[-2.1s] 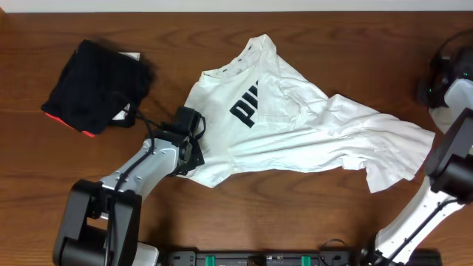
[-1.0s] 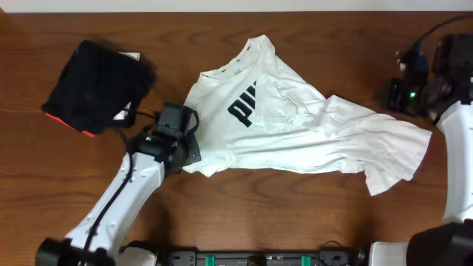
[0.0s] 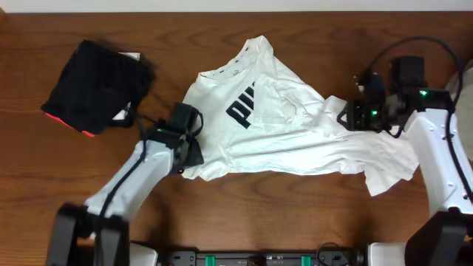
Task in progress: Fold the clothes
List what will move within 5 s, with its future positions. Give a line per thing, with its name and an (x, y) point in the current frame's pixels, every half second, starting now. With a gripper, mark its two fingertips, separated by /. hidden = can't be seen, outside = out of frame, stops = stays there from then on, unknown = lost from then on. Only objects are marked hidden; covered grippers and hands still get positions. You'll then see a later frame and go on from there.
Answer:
white Puma T-shirt: (286, 128) (286, 128) (285, 128) (280, 130) (270, 136) (266, 139) (266, 139) (266, 139) (266, 139) (265, 139) (269, 133)
robot's left gripper: (173, 161)/(195, 155) (194, 124)/(195, 124) (203, 121)/(204, 121) (192, 129)/(193, 129) (178, 154)/(178, 153) (175, 163)/(176, 163) (173, 142)/(174, 141) (172, 147)/(173, 147) stops
robot's right gripper: (336, 119)/(348, 119) (313, 121)/(325, 118) (317, 125)/(331, 123) (319, 131)/(335, 129) (322, 141)/(338, 140) (323, 153)/(340, 153) (340, 173)/(357, 177) (363, 178)/(374, 185) (373, 180)/(373, 180) (370, 160)/(370, 160) (376, 133)/(376, 133)

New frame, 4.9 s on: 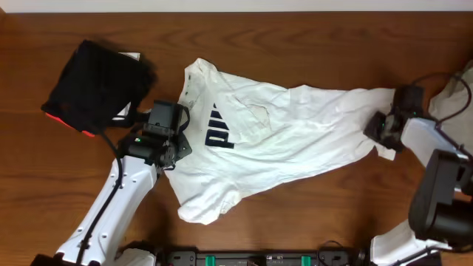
white Puma T-shirt: (269, 133) (271, 132) (271, 132) (271, 132) (271, 132) (272, 132) (272, 132) (278, 137) (288, 145) stops
robot's left gripper: (172, 148)/(173, 147) (172, 150)/(174, 149) (173, 161)/(177, 160) (175, 160)/(178, 159) (174, 163)/(178, 161) (179, 179)/(182, 177) (186, 190)/(189, 189) (187, 193)/(190, 192) (183, 186)/(184, 185) (172, 188)/(174, 187) (166, 138)/(175, 134)
robot's right gripper: (376, 133)/(376, 133) (381, 140)/(389, 144) (388, 157)/(395, 162) (384, 151)/(396, 161) (389, 156)/(389, 156) (392, 158)/(392, 158) (392, 159)/(392, 159) (403, 178)/(403, 178) (433, 201)/(433, 201) (426, 189)/(441, 207) (427, 140)/(441, 157)

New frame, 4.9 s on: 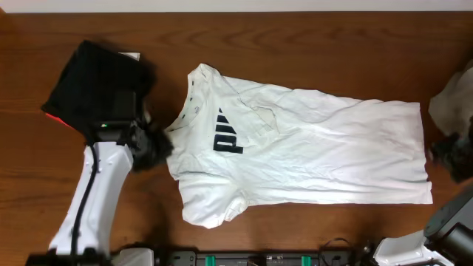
robot's left gripper: (162, 150)/(170, 146) (194, 117)/(208, 115) (237, 110)/(250, 111) (251, 119)/(264, 122) (253, 122)/(266, 126) (256, 127)/(268, 131) (259, 129)/(270, 135) (256, 126)/(267, 134) (255, 125)/(266, 132) (261, 127)/(262, 127) (266, 107)/(266, 108)
robot's right gripper: (435, 154)/(449, 172) (377, 119)/(397, 131) (374, 114)/(404, 130) stops

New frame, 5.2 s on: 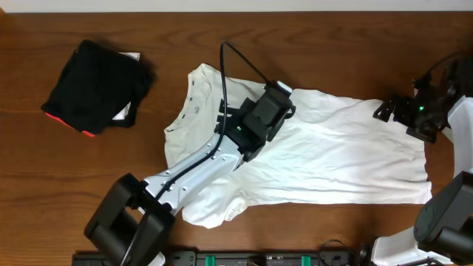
robot's left gripper: (263, 105)/(264, 105) (243, 94)/(244, 95) (241, 95)/(244, 96) (240, 97)/(243, 98) (240, 97)/(244, 99) (239, 98)/(244, 99) (237, 100)/(243, 102) (244, 106)/(252, 109) (245, 109)/(253, 113) (251, 112)/(264, 118) (252, 119)/(266, 121)
robot's right gripper: (374, 115)/(405, 131) (377, 118)/(408, 135) (413, 120)/(440, 140) (413, 141)/(425, 149) (412, 142)/(423, 149) (405, 148)/(415, 154) (408, 152)/(409, 152) (404, 151)/(406, 152) (409, 141)/(410, 141) stops

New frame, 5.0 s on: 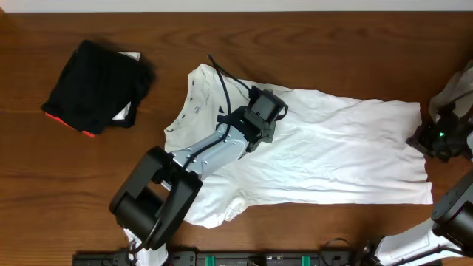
white Puma T-shirt: (287, 147) (287, 147) (287, 147) (287, 147) (287, 147) (287, 147) (287, 143) (290, 133) (292, 130) (290, 133) (290, 134)
robot's left gripper: (252, 119)/(266, 121) (253, 117)/(267, 119) (251, 119)/(265, 118) (251, 118)/(261, 117) (253, 118)/(254, 118) (232, 80)/(233, 80) (222, 45)/(222, 45) (204, 23)/(205, 23) (216, 18)/(216, 18) (203, 23)/(204, 23) (193, 5)/outside
robot's right gripper: (408, 141)/(409, 142) (408, 140)/(409, 142) (408, 140)/(410, 142) (408, 140)/(410, 142) (407, 139)/(407, 139) (417, 117)/(417, 117) (422, 88)/(422, 88) (423, 52)/(423, 52) (428, 34)/(428, 34) (412, 53)/(412, 53) (397, 39)/(425, 49)

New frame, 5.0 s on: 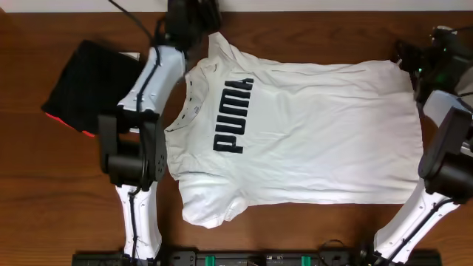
robot's left gripper: (193, 5)/outside (174, 48)/(188, 44) (185, 86)/(186, 86) (200, 99)/(201, 99) (232, 87)/(232, 87) (223, 93)/(224, 93) (214, 117)/(214, 117) (207, 135)/(208, 135) (218, 87)/(219, 87) (219, 105)/(220, 105) (214, 120)/(215, 120)
robot's right gripper: (397, 39)/(425, 49) (393, 56)/(420, 70) (373, 91)/(400, 103) (359, 101)/(376, 104) (346, 87)/(346, 87) (332, 99)/(332, 99) (332, 114)/(332, 114) (334, 119)/(334, 119) (325, 101)/(340, 101) (322, 92)/(342, 92) (333, 87)/(362, 89)

